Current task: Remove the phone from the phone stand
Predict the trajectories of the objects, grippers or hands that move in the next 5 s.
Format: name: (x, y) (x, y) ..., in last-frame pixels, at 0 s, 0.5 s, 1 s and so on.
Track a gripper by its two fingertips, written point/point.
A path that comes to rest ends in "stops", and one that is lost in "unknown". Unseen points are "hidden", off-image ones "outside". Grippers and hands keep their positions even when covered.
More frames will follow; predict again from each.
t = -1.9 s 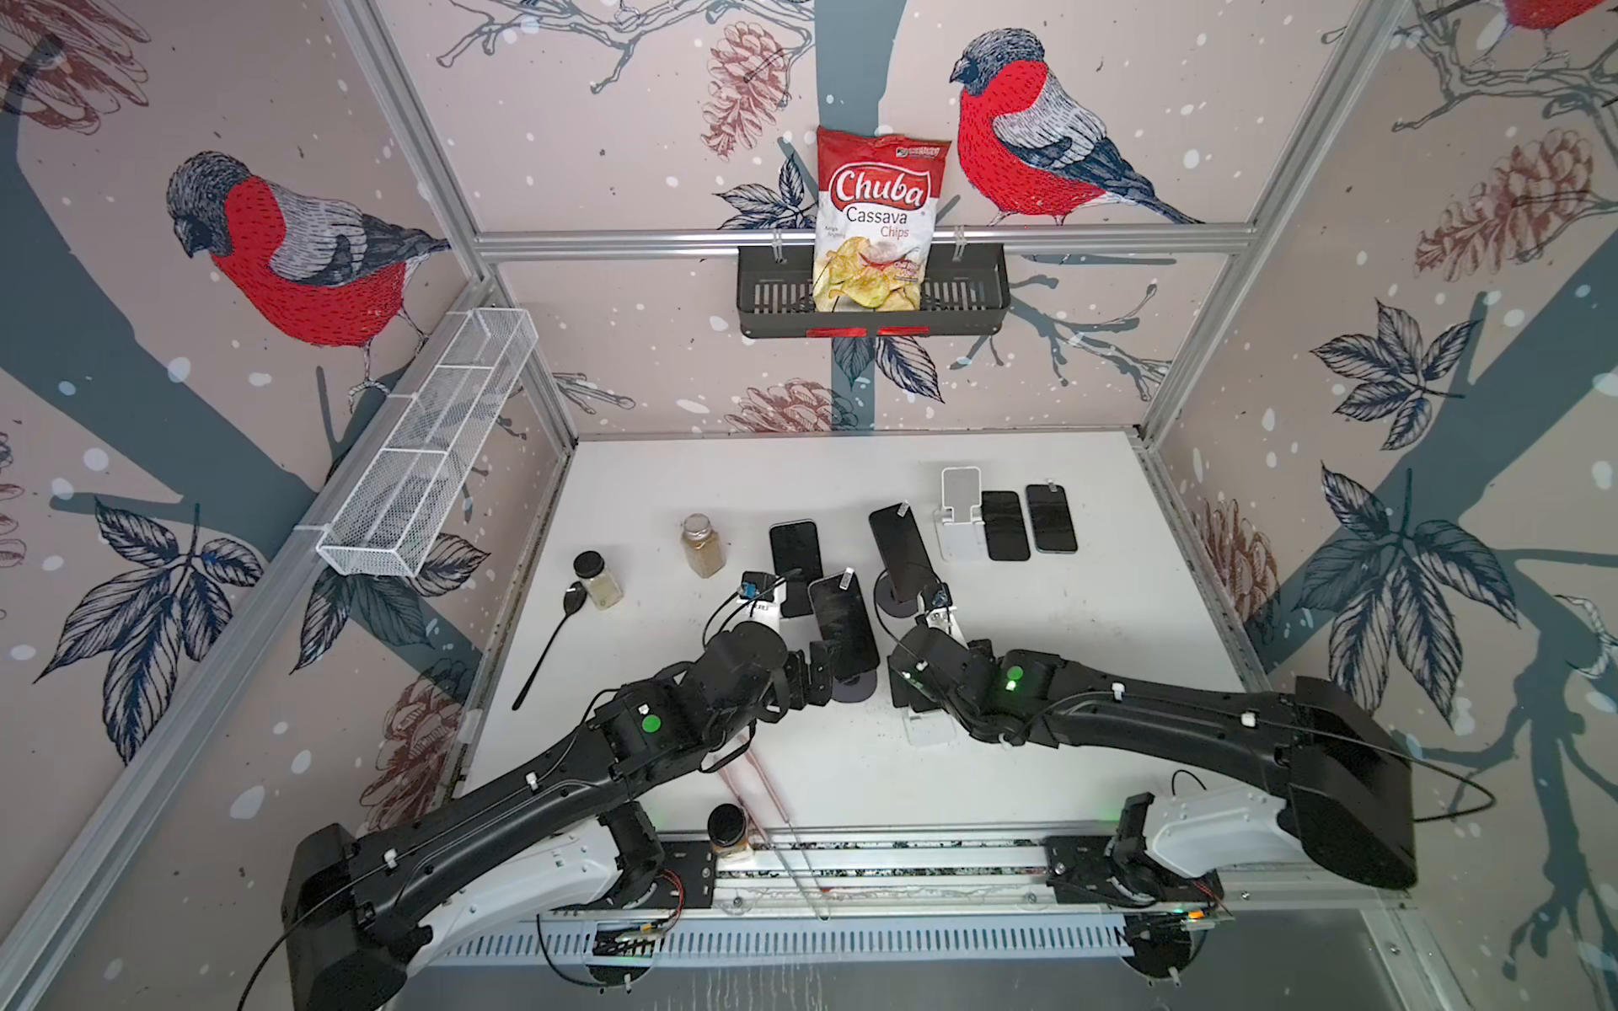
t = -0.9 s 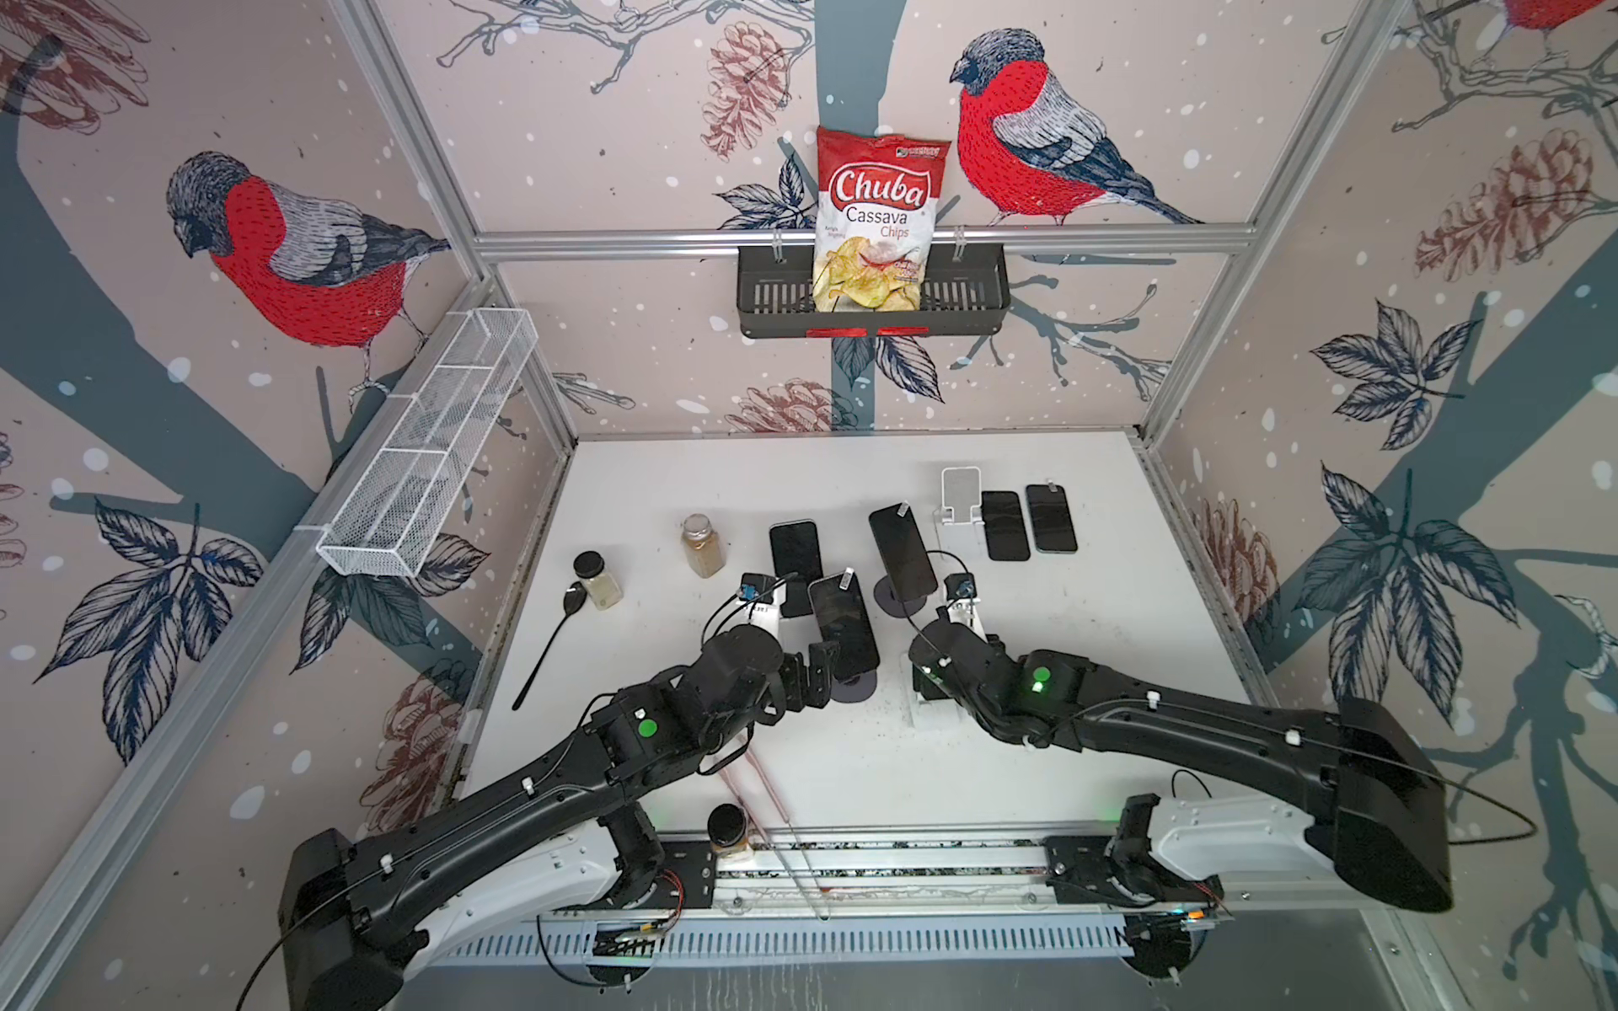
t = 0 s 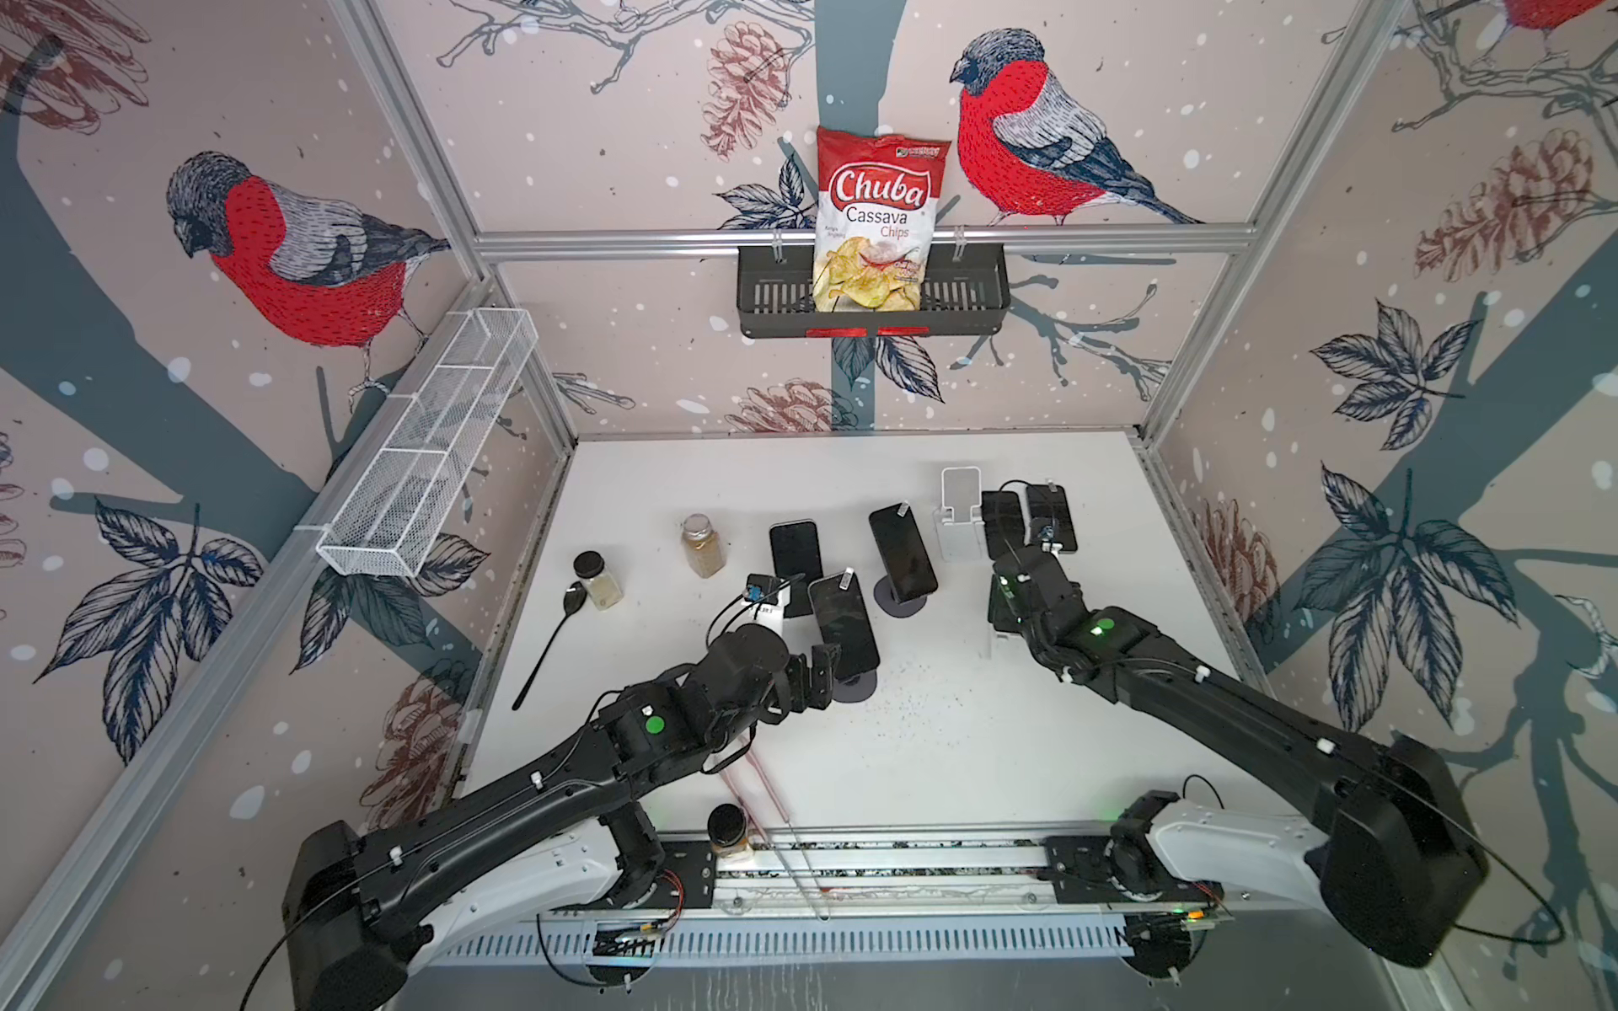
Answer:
robot's left gripper: (774, 639)/(838, 649) (770, 632)/(835, 639) (765, 630)/(831, 635) (762, 631)/(827, 634) (768, 629)/(834, 632) (764, 629)/(831, 629) (764, 633)/(831, 622) (817, 637)/(887, 621) (833, 639)/(897, 613) (819, 640)/(882, 614) (801, 632)/(865, 611)
robot's right gripper: (999, 584)/(1045, 589) (974, 576)/(1017, 574) (965, 570)/(1007, 568) (963, 569)/(1004, 568) (956, 547)/(1011, 546) (980, 528)/(1045, 533) (995, 545)/(1061, 552) (1001, 562)/(1066, 572) (1000, 576)/(1063, 584) stops

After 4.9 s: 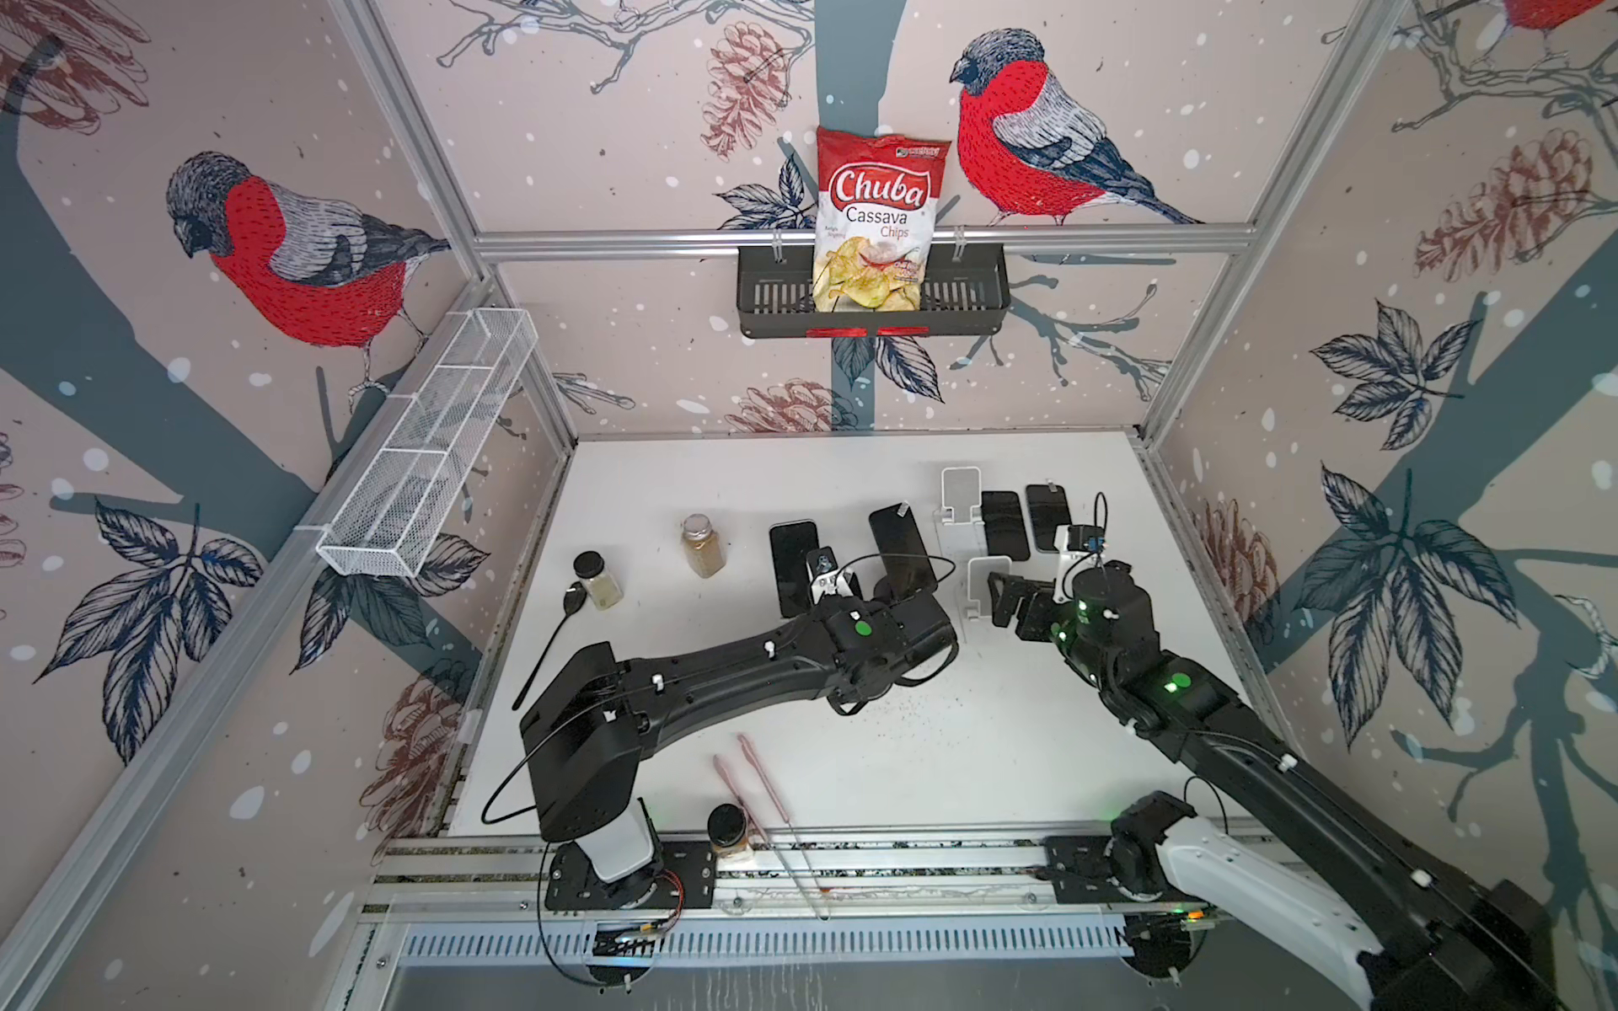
black smartphone: (844, 624) (844, 624) (844, 624) (844, 624) (844, 624) (844, 624) (849, 614) (887, 634) (935, 663) (971, 690) (974, 712)
robot's left gripper: (802, 634)/(866, 612) (815, 622)/(878, 604) (812, 623)/(874, 604) (811, 623)/(869, 606) (819, 620)/(866, 607) (817, 618)/(864, 606) (824, 608)/(873, 597) (875, 604)/(928, 602) (922, 635)/(974, 639) (956, 670)/(1007, 676) (951, 698)/(1001, 700)
robot's right gripper: (992, 576)/(1053, 583) (986, 580)/(1047, 586) (984, 580)/(1044, 586) (983, 582)/(1043, 587) (981, 582)/(1041, 588) (977, 584)/(1037, 589) (976, 582)/(1036, 587) (985, 566)/(1046, 575) (1021, 551)/(1084, 569) (1037, 551)/(1100, 572) (1042, 554)/(1104, 576)

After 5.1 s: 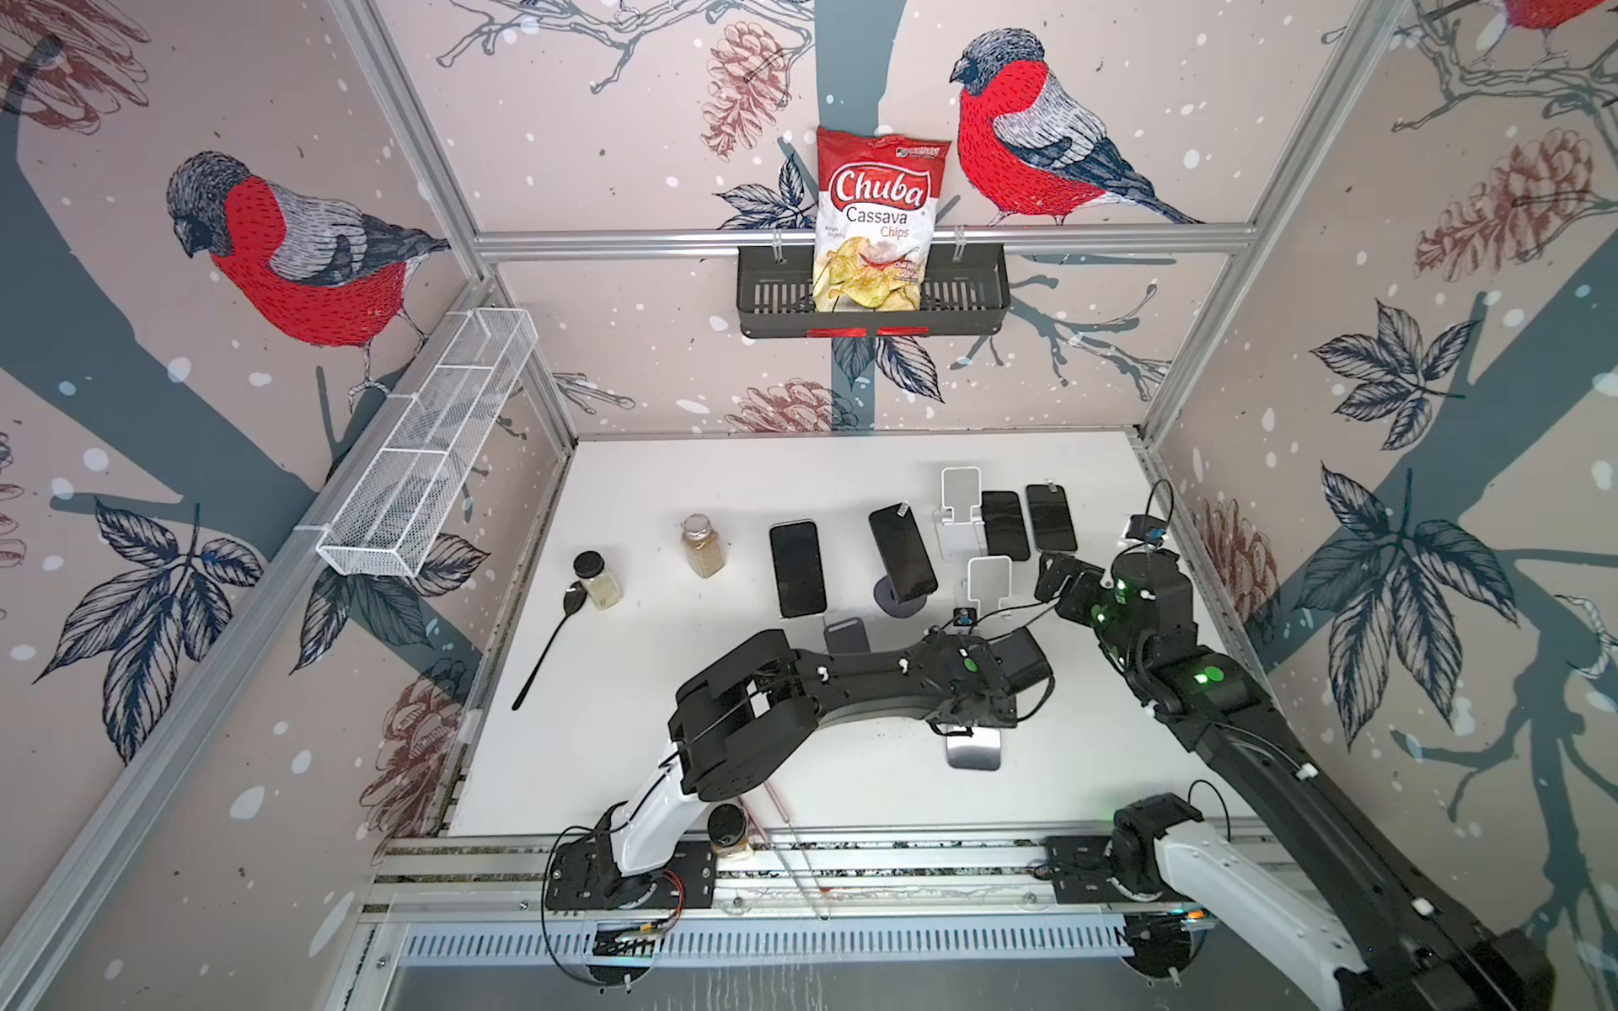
robot's left gripper: (950, 703)/(1000, 704) (956, 705)/(1005, 706) (961, 701)/(1010, 701) (959, 703)/(1007, 703) (959, 705)/(1008, 705) (957, 705)/(1012, 705) (958, 704)/(1014, 702) (944, 687)/(1005, 688) (907, 648)/(974, 650) (813, 634)/(881, 627) (758, 632)/(823, 618)
robot's right gripper: (1043, 556)/(1105, 578) (1043, 556)/(1104, 578) (1043, 554)/(1103, 575) (1045, 553)/(1105, 574) (1048, 552)/(1108, 573) (1048, 552)/(1108, 573) (1047, 552)/(1105, 572) (1041, 549)/(1100, 569) (1009, 546)/(1066, 555) (942, 586)/(1000, 576) (876, 618)/(934, 593)

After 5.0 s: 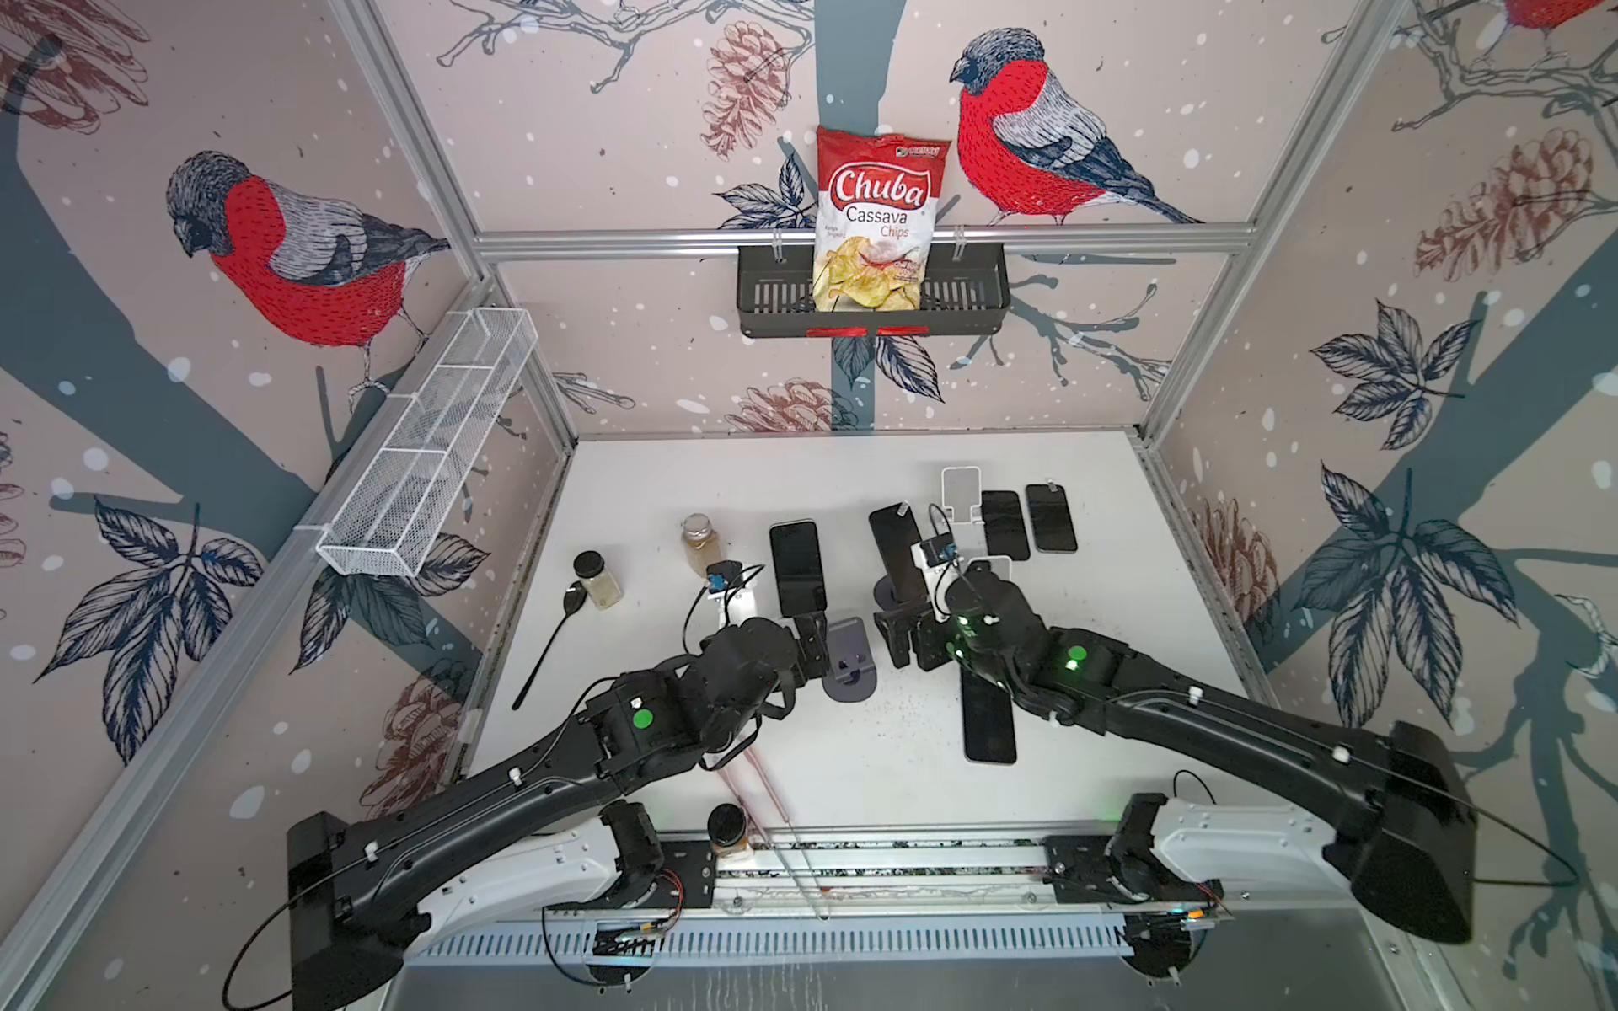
gray round-base phone stand: (849, 660) (849, 660) (849, 660) (848, 652) (858, 628) (921, 564) (1018, 544) (1055, 576) (1049, 590) stops
robot's left gripper: (758, 632)/(823, 619) (760, 634)/(822, 625) (762, 639)/(823, 631) (762, 643)/(825, 636) (763, 643)/(825, 635) (779, 635)/(843, 633) (805, 612)/(865, 613) stops
robot's right gripper: (875, 618)/(934, 593) (822, 645)/(880, 617) (819, 646)/(866, 625) (820, 642)/(854, 627) (823, 610)/(858, 596) (909, 531)/(948, 526) (1024, 508)/(1065, 514) (1059, 545)/(1097, 554) (1039, 565)/(1075, 572) stops

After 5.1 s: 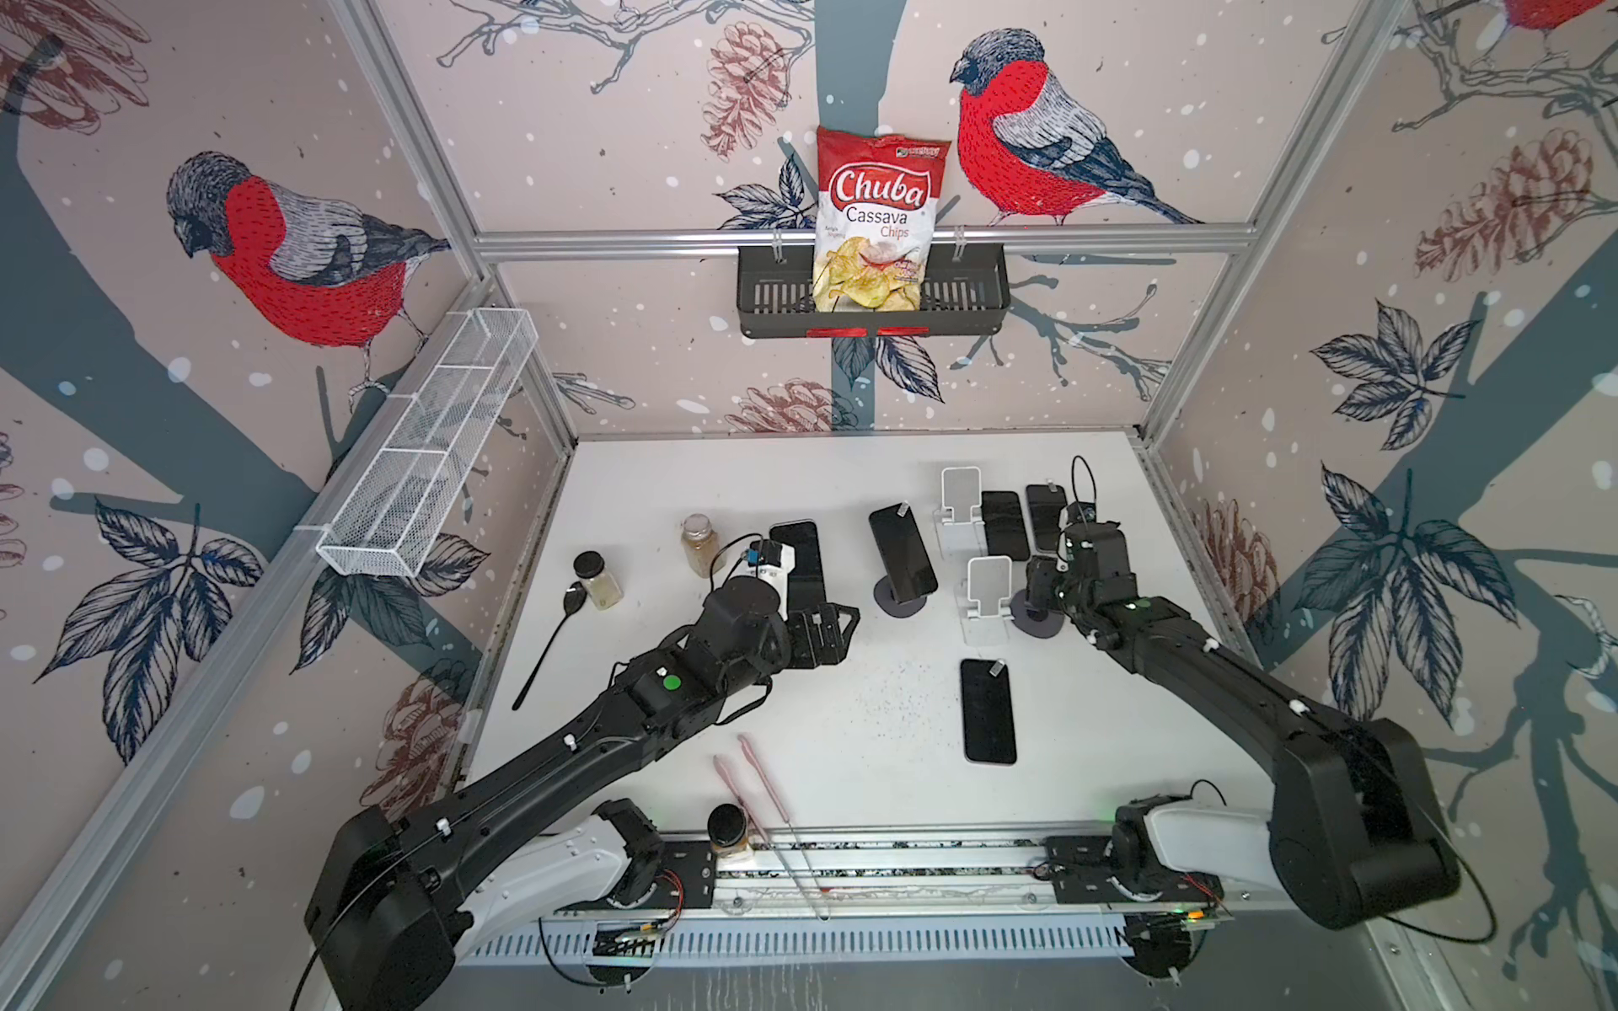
robot's left gripper: (802, 617)/(857, 614) (802, 617)/(857, 614) (803, 618)/(857, 615) (803, 616)/(858, 613) (804, 615)/(859, 612) (804, 615)/(859, 612) (800, 615)/(856, 611) (789, 612)/(846, 604) (774, 607)/(830, 596) (760, 613)/(814, 601) (762, 618)/(814, 609)
robot's right gripper: (1029, 568)/(1066, 573) (1025, 566)/(1061, 570) (1022, 572)/(1059, 575) (1019, 570)/(1061, 574) (1016, 558)/(1072, 564) (1024, 537)/(1084, 546) (1014, 531)/(1075, 537) (980, 521)/(1040, 521) (945, 524)/(1004, 519) (904, 525)/(959, 515) (880, 544)/(935, 530)

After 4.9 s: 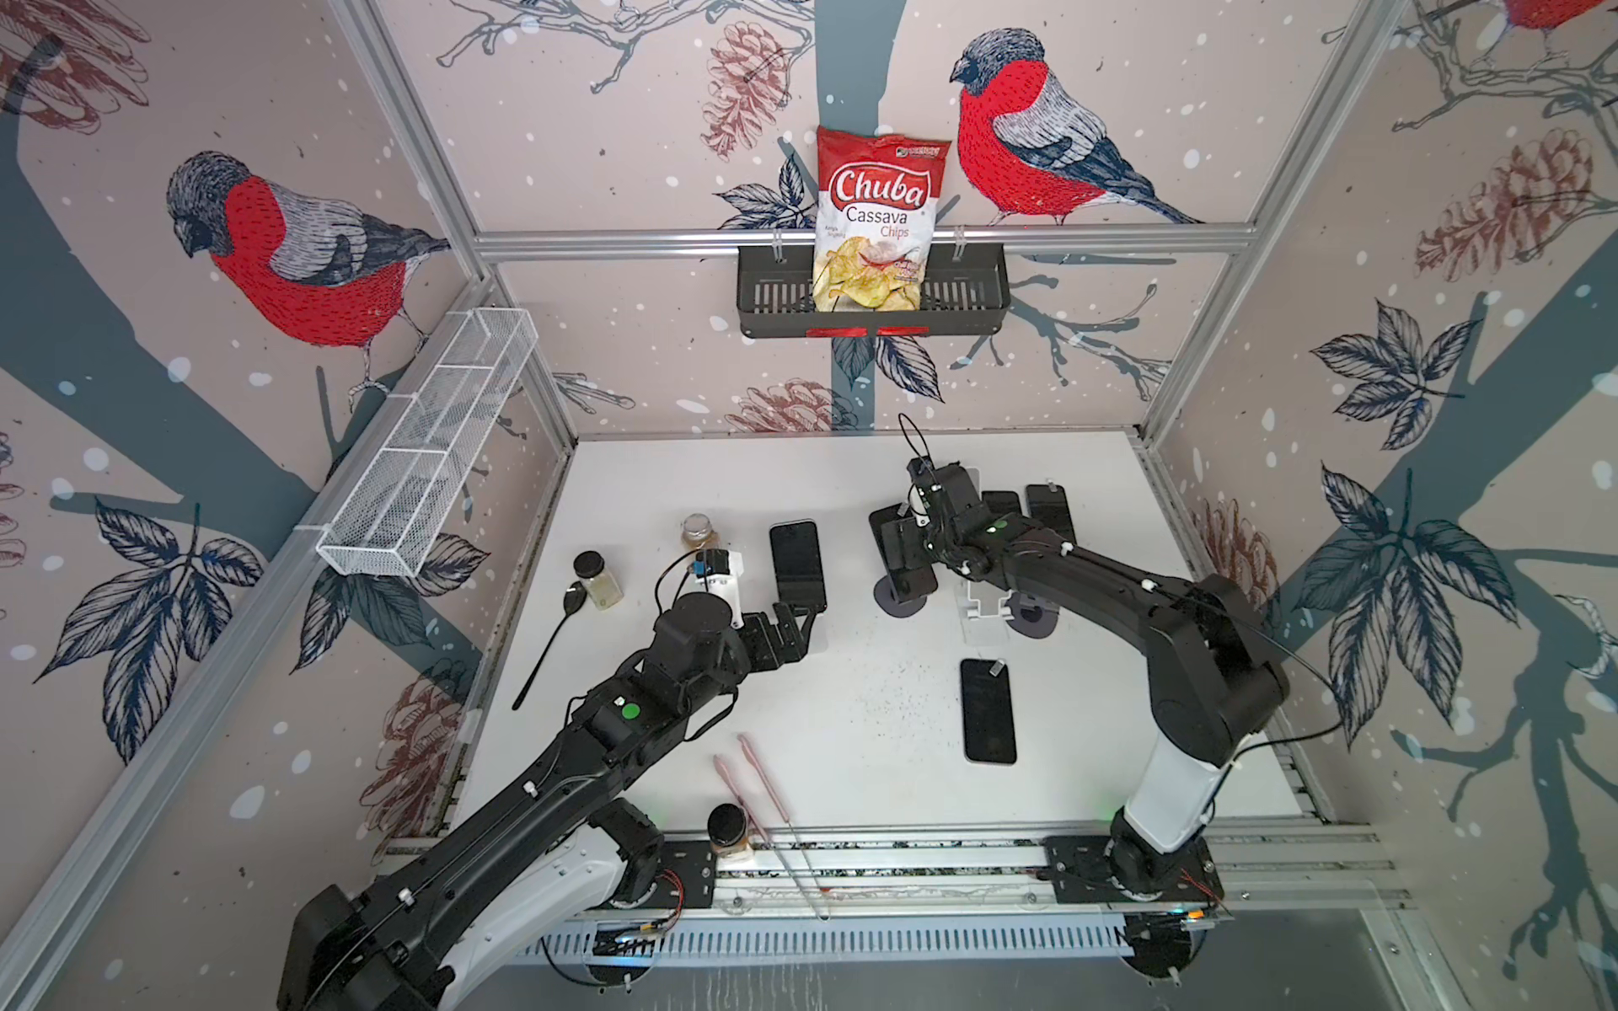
black smartphone: (903, 551) (903, 551) (902, 551) (900, 549) (900, 538) (904, 545) (913, 574) (905, 607) (895, 642) (915, 690) (919, 701)
robot's right gripper: (884, 539)/(937, 527) (876, 550)/(929, 536) (874, 559)/(921, 545) (877, 559)/(916, 546) (877, 548)/(918, 535) (876, 542)/(918, 528) (889, 580)/(932, 565) (879, 611)/(924, 598) (864, 646)/(912, 636) (888, 692)/(936, 684) (894, 702)/(941, 696)

